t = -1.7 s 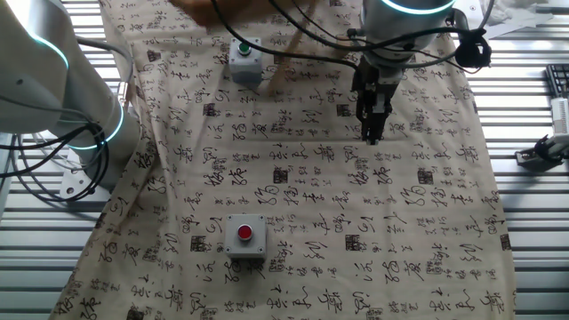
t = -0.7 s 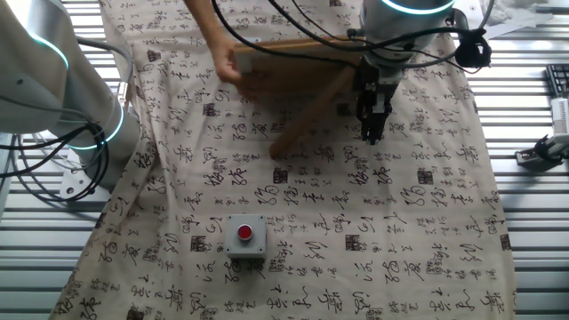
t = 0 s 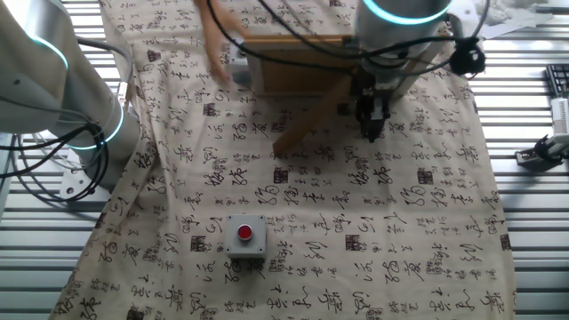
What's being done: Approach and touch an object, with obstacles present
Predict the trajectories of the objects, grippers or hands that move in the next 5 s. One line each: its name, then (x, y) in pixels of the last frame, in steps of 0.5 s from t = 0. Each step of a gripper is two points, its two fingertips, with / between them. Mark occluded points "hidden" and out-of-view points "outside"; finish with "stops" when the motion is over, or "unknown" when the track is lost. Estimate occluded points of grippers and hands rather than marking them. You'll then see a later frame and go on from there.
gripper: (361, 94)/(366, 134) (363, 110)/(365, 121) (363, 115)/(363, 116) (364, 115)/(364, 115) (363, 114)/(363, 114) (363, 114)/(363, 114) (363, 114)/(363, 114) (360, 123)/(360, 123) (339, 153)/(339, 153) (329, 183)/(329, 183) (326, 196)/(326, 196)

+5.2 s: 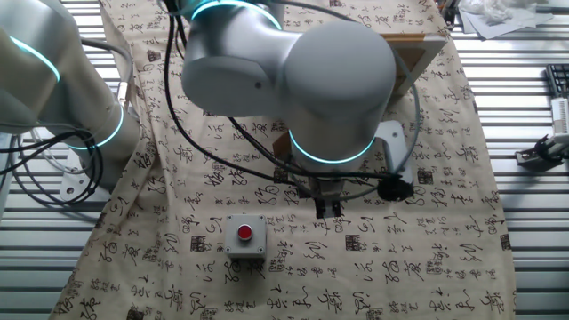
gripper: (324, 196)/(324, 196) (322, 197)/(322, 197) (322, 197)/(322, 197) (322, 199)/(322, 199) (324, 199)/(324, 199) (348, 198)/(348, 198) (366, 190)/(366, 190) (375, 183)/(375, 183) stops

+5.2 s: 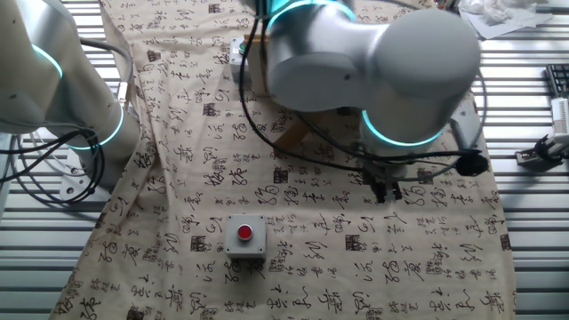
gripper: (375, 182)/(375, 182) (375, 182)/(375, 182) (375, 182)/(375, 182) (376, 183)/(376, 183) (376, 182)/(376, 182) (381, 183)/(381, 183) (397, 187)/(397, 187) (416, 185)/(416, 185) (428, 174)/(428, 174) (448, 159)/(448, 159) (461, 140)/(461, 140)

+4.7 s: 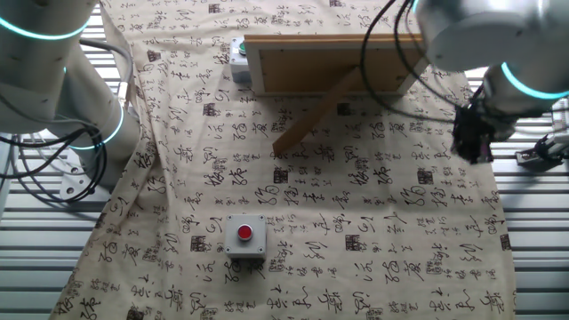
gripper: (453, 151)/(453, 151) (464, 134)/(464, 134) (468, 117)/(468, 117) (467, 98)/(467, 98) (461, 86)/(461, 86) (458, 75)/(458, 75) (457, 64)/(457, 64) (454, 59)/(454, 59) stops

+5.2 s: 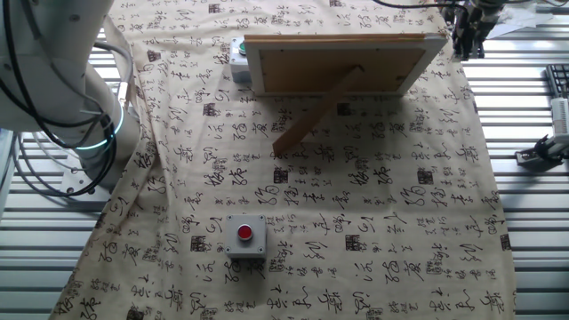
gripper: (455, 57)/(455, 57) (454, 57)/(454, 57) (454, 56)/(454, 56) (452, 52)/(452, 52) (449, 41)/(449, 41) (408, 33)/(408, 33) (365, 25)/(365, 25) (344, 21)/(344, 21) (343, 18)/(343, 18) (343, 20)/(343, 20) (343, 24)/(343, 24)

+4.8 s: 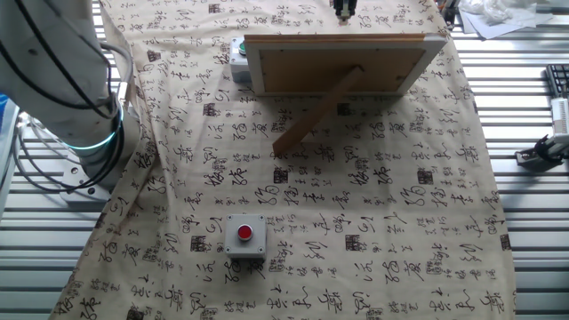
gripper: (342, 22)/(342, 22) (343, 26)/(343, 26) (343, 27)/(343, 27) (344, 23)/(344, 23) (349, 34)/(349, 34) (350, 43)/(350, 43) (349, 50)/(349, 50) (347, 52)/(347, 52) (345, 50)/(345, 50) (345, 49)/(345, 49) (347, 43)/(347, 43)

